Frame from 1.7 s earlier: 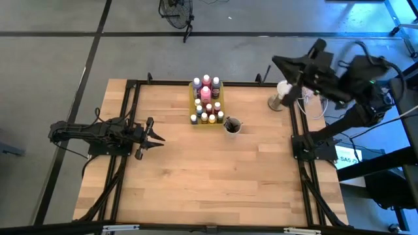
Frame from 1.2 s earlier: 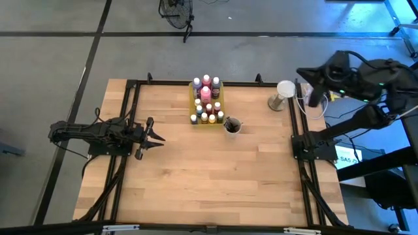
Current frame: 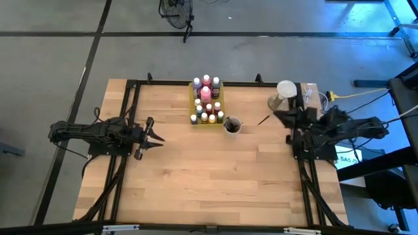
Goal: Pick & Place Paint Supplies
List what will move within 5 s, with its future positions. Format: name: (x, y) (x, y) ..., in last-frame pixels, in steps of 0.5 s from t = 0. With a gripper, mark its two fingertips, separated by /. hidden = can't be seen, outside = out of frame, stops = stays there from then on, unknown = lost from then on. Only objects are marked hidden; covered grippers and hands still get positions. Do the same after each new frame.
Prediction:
thin black paintbrush: (267, 117) (258, 119) (248, 121) (239, 123) (238, 123) (238, 125) stops
robot's right gripper: (276, 111)/(276, 111) (261, 115)/(261, 115) (251, 115)/(251, 115) (245, 115)/(245, 115) (244, 115)/(244, 115) (243, 116)/(244, 112) (245, 113)/(245, 107) (258, 125)/(257, 124) (262, 135)/(262, 135) (259, 139)/(259, 139) (259, 132)/(259, 132)

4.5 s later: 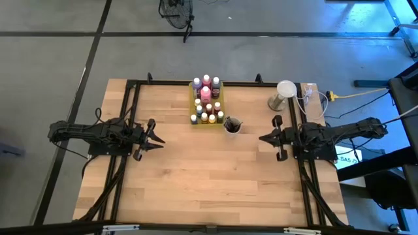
robot's right gripper: (259, 139)/(259, 139) (259, 132)/(259, 132) (258, 129)/(258, 129) (257, 130)/(257, 130) (257, 131)/(257, 131) (257, 131)/(257, 131) (257, 133)/(257, 133) (263, 139)/(263, 139) stops

